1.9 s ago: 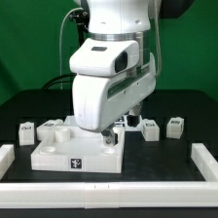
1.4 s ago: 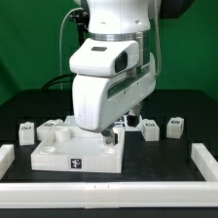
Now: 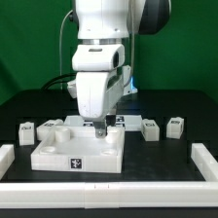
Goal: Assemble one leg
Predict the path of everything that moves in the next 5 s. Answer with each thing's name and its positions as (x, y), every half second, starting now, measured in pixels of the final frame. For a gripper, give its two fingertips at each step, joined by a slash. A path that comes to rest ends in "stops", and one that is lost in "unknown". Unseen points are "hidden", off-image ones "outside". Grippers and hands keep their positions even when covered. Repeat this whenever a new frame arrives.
white square tabletop: (81, 147) (81, 147) (81, 148) (79, 149) (77, 149) (90, 152) (121, 158) (132, 159) (141, 162) (149, 164) (155, 165)
gripper: (102, 136)/(109, 125) (96, 129)/(100, 118) (78, 142)/(85, 127) (80, 136)/(83, 131) (81, 134)/(82, 133) (84, 136)/(84, 135) (118, 142)/(118, 140) (124, 143)/(124, 141) (142, 148)/(142, 146) (142, 152)/(141, 142) (143, 155)/(140, 140)

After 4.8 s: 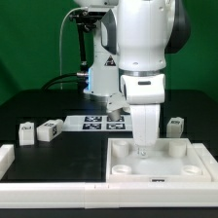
gripper: (143, 155)/(140, 140) (141, 152)/(139, 138) (134, 122)/(140, 113) (129, 122)/(146, 115) (135, 119)/(165, 116) (151, 116)/(180, 117) (148, 116)/(176, 117) (153, 108)/(182, 109) (160, 114)/(188, 116) (163, 123)/(191, 127) (163, 124)/(191, 128)

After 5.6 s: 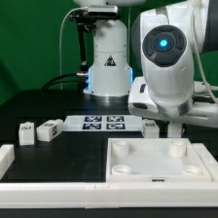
white table leg with tags: (175, 127) (175, 123) (175, 107) (177, 109) (190, 98) (188, 109) (188, 114) (196, 128) (196, 139) (194, 141) (196, 144)
gripper: (171, 125)/(183, 127) (170, 119)/(182, 120) (171, 104)/(184, 105) (170, 104)/(184, 105) (182, 95)/(198, 94) (177, 105)/(193, 103) (178, 111)/(195, 109) (195, 123)/(213, 121) (181, 136)/(199, 135) (181, 136)/(198, 134) (186, 138)/(203, 136)

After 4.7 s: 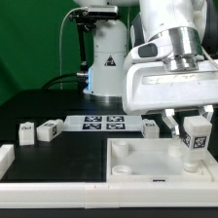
white square tabletop: (155, 165) (153, 165) (152, 165) (151, 165) (150, 165) (150, 165) (150, 165) (150, 165) (150, 165) (150, 165) (154, 164)
white table leg with tags: (195, 142) (196, 145) (196, 147) stops
gripper: (182, 136)/(199, 135) (184, 142)/(201, 140) (185, 142)/(202, 140) (181, 143)/(198, 141) (171, 145)/(208, 141) (170, 145)/(208, 141) (169, 144)/(207, 140) (174, 135)/(212, 128) (177, 137)/(216, 129) (183, 137)/(206, 132) (185, 136)/(204, 132)

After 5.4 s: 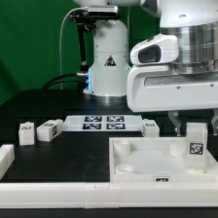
white table leg with tags: (196, 148) (197, 148) (200, 148) (201, 149) (201, 149) (199, 149) (198, 149) (198, 150) (199, 152) stops
gripper: (187, 134)/(207, 134) (190, 132)/(207, 137) (197, 132)/(211, 137) (185, 133)/outside (183, 143)/outside (191, 142)/(208, 138) (190, 142)/(208, 139) (189, 141)/(208, 144) (196, 141)/(209, 146) (189, 138)/outside (186, 141)/outside

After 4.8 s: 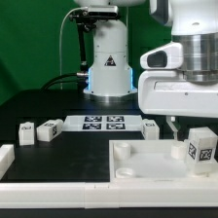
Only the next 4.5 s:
gripper: (184, 141)/outside (188, 147)/outside (196, 147)/outside (194, 147)/(212, 144) (191, 146)/(211, 149) (194, 144)/(209, 150) (184, 142)/outside (181, 147)/outside (185, 153)/outside (194, 150)/(210, 146)

